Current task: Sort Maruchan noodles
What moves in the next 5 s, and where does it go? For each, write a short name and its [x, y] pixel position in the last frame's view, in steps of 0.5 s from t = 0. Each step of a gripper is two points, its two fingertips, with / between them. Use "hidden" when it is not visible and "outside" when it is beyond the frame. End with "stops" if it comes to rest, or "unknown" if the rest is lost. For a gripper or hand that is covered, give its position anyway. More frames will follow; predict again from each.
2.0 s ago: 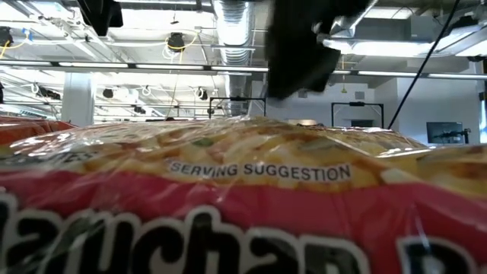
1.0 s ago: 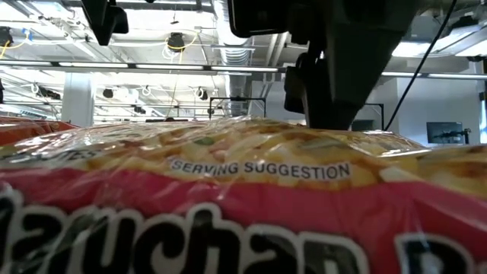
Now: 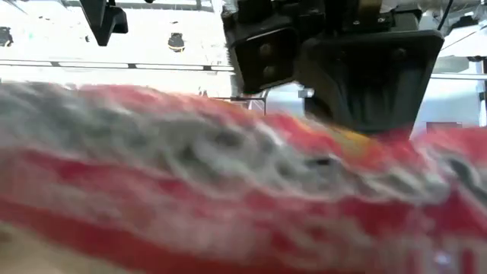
yellow and pink lime chili shrimp ramen packet: [247, 183] [327, 155] [288, 96] [273, 69] [274, 57] [275, 57] [276, 52] [278, 48] [273, 57] [237, 91] [206, 104]
robot's left gripper: [103, 44]/[98, 28] [103, 47]/[99, 33] [91, 52]/[85, 40] [175, 38]/[175, 18] [212, 21]/outside [221, 23]/[227, 4] [246, 39]/[253, 20] [260, 47]/[268, 28] [260, 43]/[263, 36] [224, 79]/[226, 75] [196, 90]/[197, 88]
robot's right gripper: [376, 204]/[376, 205] [345, 86]/[345, 86] [309, 57]/[309, 57] [293, 45]/[293, 45] [288, 35]/[288, 35] [284, 41]/[284, 41] [279, 30]/[279, 30] [279, 27]/[279, 28] [281, 27]/[280, 30] [281, 33]/[281, 37] [279, 35]/[280, 39]

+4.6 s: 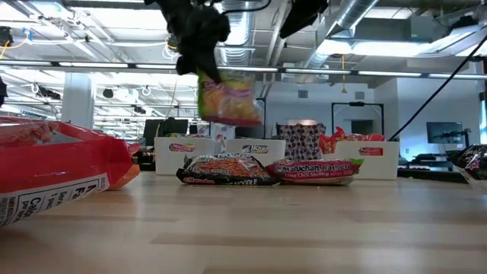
yellow and pink lime chili shrimp ramen packet: [228, 99] [200, 105] [193, 115] [191, 126] [188, 138] [186, 144] stops
robot's left gripper: [216, 85]/[218, 82] [191, 92]/[192, 91] [182, 100]/[183, 99] [181, 125]/[181, 124] [184, 128]/[184, 127] [176, 127]/[178, 127] [185, 94]/[188, 90] [202, 58]/[205, 46] [208, 40]/[210, 23] [211, 16]/outside [206, 3]/outside
robot's right gripper: [281, 33]/[281, 37] [279, 36]/[280, 40] [280, 41]/[282, 45] [278, 40]/[281, 45] [278, 40]/[281, 44] [278, 40]/[281, 45] [277, 40]/[280, 45] [312, 46]/[311, 58] [383, 36]/[366, 59] [453, 49]/[414, 77] [469, 49]/[417, 82]

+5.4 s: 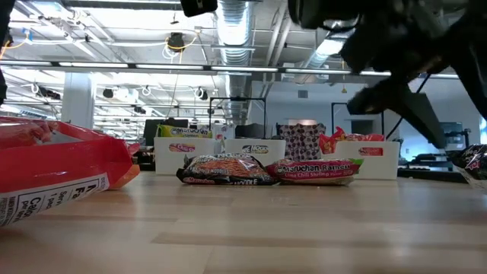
black spicy noodle packet: [478, 166] [480, 169] [480, 170] [444, 144] [359, 110] [299, 97] [269, 95] [255, 112] [256, 129] [254, 141] [250, 146]
robot's left gripper: outside outside [205, 6]/outside [207, 15]/outside [208, 29]/[205, 15] [212, 46]/[212, 38] [213, 52]/[215, 46] [213, 53]/[216, 47] [212, 54]/[215, 49] [212, 54]/[215, 49] [208, 56]/[211, 53]
robot's right gripper: outside/[446, 151] outside/[485, 183] outside [446, 114]/[446, 114] [355, 76]/[355, 76] [286, 82]/[286, 82] [268, 69]/[268, 69] [259, 98]/[260, 98] [262, 115]/[262, 115] [264, 129]/[264, 129] [259, 127]/[263, 128]

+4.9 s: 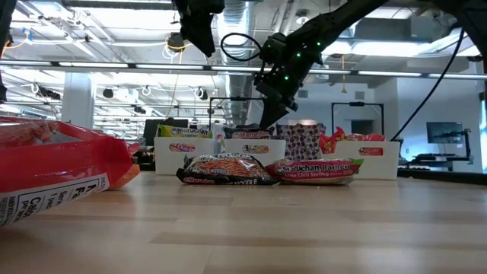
robot's left gripper: [209, 55]/[212, 52] [199, 59]/[203, 56] [166, 57]/[169, 49] [145, 54]/[147, 45] [131, 64]/[131, 54] [102, 65]/[99, 54] [99, 60]/[99, 47] [92, 94]/[89, 88] [85, 123]/[79, 126] [59, 155]/[50, 159] [57, 162]/[54, 163]
robot's right gripper: [260, 127]/[262, 128] [262, 102]/[267, 105] [285, 93]/[289, 96] [301, 94]/[306, 98] [322, 86]/[325, 91] [325, 72]/[326, 80] [333, 61]/[334, 70] [344, 51]/[341, 62] stops

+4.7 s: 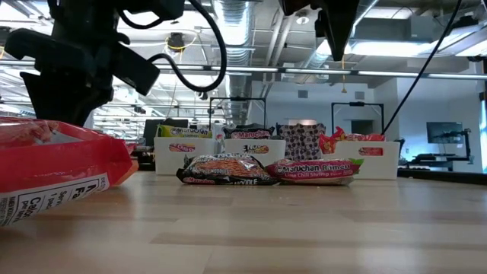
orange and red Saucy Noods packet: [70, 165] [70, 159] [79, 132] [97, 131] [118, 164] [118, 164] [118, 164] [121, 165] [130, 167] [145, 167] [146, 128]
robot's left gripper: [60, 156]/[51, 161] [54, 162]/[54, 162] [80, 110]/[80, 109] [104, 82]/[104, 82] [126, 73]/[126, 73] [127, 85]/[125, 82] [147, 82]/[145, 73] [122, 125]/[118, 119] [117, 165]/[113, 165] [127, 175]/[127, 175] [148, 110]/[148, 110]
robot's right gripper: [343, 51]/[341, 62] [341, 51]/[339, 62] [324, 32]/[325, 45] [295, 16]/[299, 29] [291, 29]/[291, 40] [289, 32]/[289, 43] [289, 32]/[289, 43] [290, 32]/[291, 43] [291, 31]/[291, 42] [288, 31]/[289, 42] [287, 35]/[289, 43]

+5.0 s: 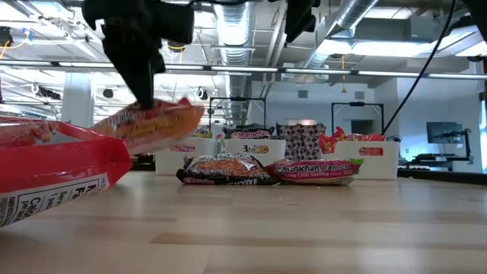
orange and red Saucy Noods packet: [146, 128] [172, 103] [166, 158] [166, 158] [166, 158] [166, 158] [166, 158] [166, 158] [166, 159] [178, 142] [198, 116]
robot's left gripper: [148, 110]/[148, 110] [181, 55]/[181, 55] [193, 48]/[193, 48] [189, 9]/[189, 9] outside outside outside outside outside [162, 3]/[162, 3] [160, 5]/[160, 5]
robot's right gripper: [287, 35]/[289, 43] [274, 16]/[273, 29] [255, 9]/[253, 21] [240, 21]/[238, 41] [216, 83]/[221, 101] [196, 114]/[206, 132] [186, 123]/[197, 137] [184, 134]/[197, 148] [185, 140]/[190, 145] [197, 126]/[197, 126] [222, 62]/[222, 62]

